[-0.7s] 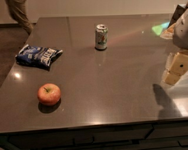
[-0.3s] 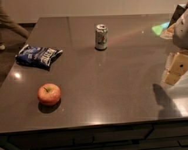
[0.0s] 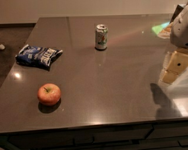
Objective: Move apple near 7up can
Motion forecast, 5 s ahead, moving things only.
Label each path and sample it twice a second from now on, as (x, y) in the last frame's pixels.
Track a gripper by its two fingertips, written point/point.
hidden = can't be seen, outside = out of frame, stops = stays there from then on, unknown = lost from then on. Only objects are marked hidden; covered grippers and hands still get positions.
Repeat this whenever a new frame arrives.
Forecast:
red apple: (49, 95) (49, 95) (49, 95) (49, 95) (49, 95) (49, 95) (49, 95) (49, 95) (49, 93) (51, 89) (63, 76)
robot gripper: (162, 84)/(158, 36) (145, 85)/(141, 38) (124, 91)/(122, 44) (100, 97)/(102, 51) (82, 101)/(86, 57) (66, 105)/(72, 62) (55, 111)/(60, 67) (48, 115)/(51, 72) (47, 109)/(49, 78) (49, 101)/(51, 78) (61, 88)/(64, 66)

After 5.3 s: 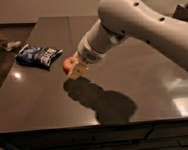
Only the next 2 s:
red apple: (72, 66) (85, 60) (94, 55) (99, 52) (105, 50)
robot gripper: (70, 78)/(73, 57) (83, 70)/(87, 53) (90, 65)/(95, 49) (95, 61)/(100, 47) (100, 57)/(105, 44)

